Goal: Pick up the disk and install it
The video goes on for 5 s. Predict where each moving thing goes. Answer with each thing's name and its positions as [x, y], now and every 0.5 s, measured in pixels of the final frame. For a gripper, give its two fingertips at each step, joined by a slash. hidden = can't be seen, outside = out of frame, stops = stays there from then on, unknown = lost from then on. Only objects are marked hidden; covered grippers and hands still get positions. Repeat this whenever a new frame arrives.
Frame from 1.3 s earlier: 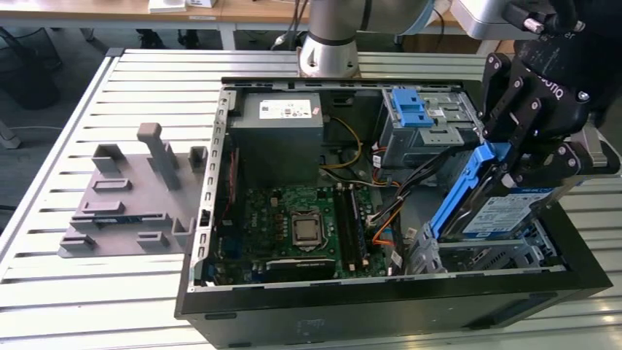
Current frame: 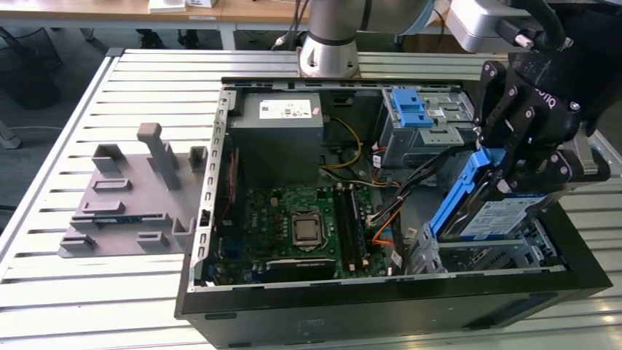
hard disk in blue caddy: [502, 198] [500, 200] [499, 201] [498, 203] [497, 205] [496, 207] [494, 209] [493, 211] [492, 212] stops
gripper: [479, 173]/[490, 195] [478, 175]/[489, 197] [477, 177]/[488, 198] [476, 178]/[486, 200] [475, 180]/[485, 201] [473, 182]/[484, 203] [472, 183]/[483, 205] [471, 185]/[482, 206] [470, 187]/[480, 208] stops

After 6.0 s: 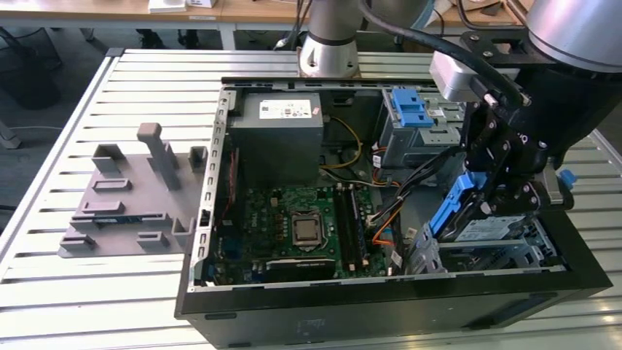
hard disk in blue caddy: [487, 220] [486, 222] [485, 223] [483, 225] [482, 227] [481, 228] [480, 230] [478, 232] [477, 234] stops
gripper: [466, 193]/[475, 214] [465, 195]/[474, 216] [464, 196]/[473, 217] [463, 197]/[472, 218] [462, 199]/[471, 220] [461, 201]/[469, 222] [459, 203]/[468, 224] [458, 205]/[466, 225] [456, 207]/[465, 227] stops

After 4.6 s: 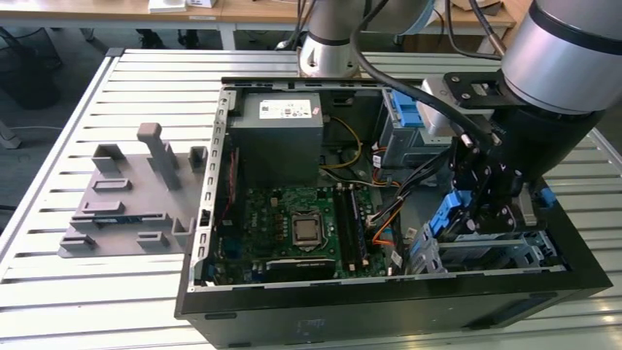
hard disk in blue caddy: [475, 236] [475, 238] [473, 239] [468, 246] [463, 253] [458, 261] stops
gripper: [455, 209]/[463, 229] [453, 211]/[461, 231] [453, 212]/[461, 232] [453, 212]/[461, 232] [452, 211]/[461, 232] [452, 209]/[462, 235] [453, 212]/[460, 232] [455, 220]/[457, 225] stops

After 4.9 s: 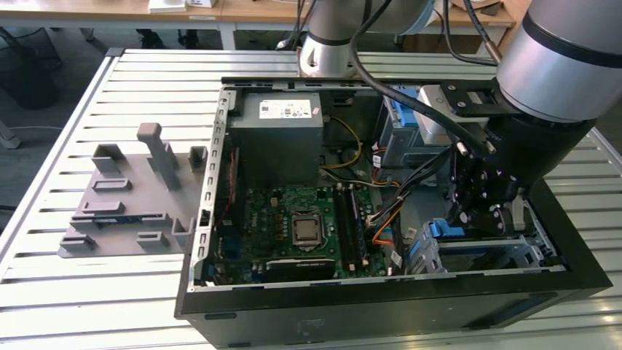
gripper: [456, 222]/[456, 223] [456, 222]/[456, 223] [456, 223]/[456, 223] [457, 223]/[457, 223] [460, 222]/[461, 223] [467, 222]/[468, 222] [470, 219]/[470, 220] [473, 217]/[474, 218] [483, 217]/[483, 217] [489, 216]/[490, 216] [495, 213]/[495, 214]

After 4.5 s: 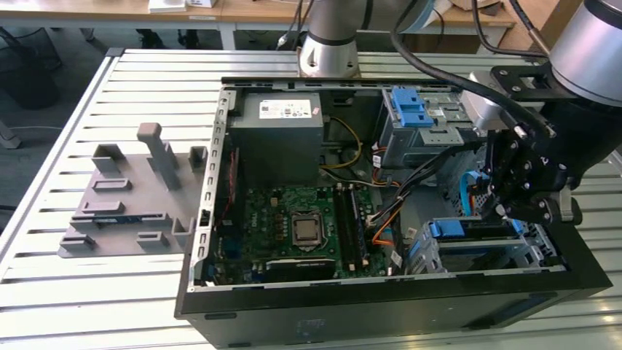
gripper: [489, 216]/[490, 216] [495, 213]/[495, 214] [496, 211]/[496, 212] [498, 210]/[498, 210] [500, 208]/[500, 208] [501, 204]/[501, 204] [499, 197]/[499, 198] [498, 195]/[498, 195] stops

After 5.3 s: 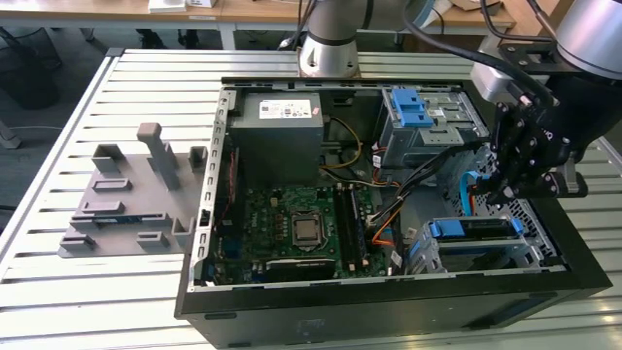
gripper: [494, 191]/[499, 201] [493, 192]/[498, 202] [492, 193]/[497, 203] [491, 193]/[496, 204] [492, 196]/[495, 201] [493, 198]/[495, 202] [497, 204]/[499, 208] [495, 206]/[498, 210] [494, 208]/[496, 212] stops

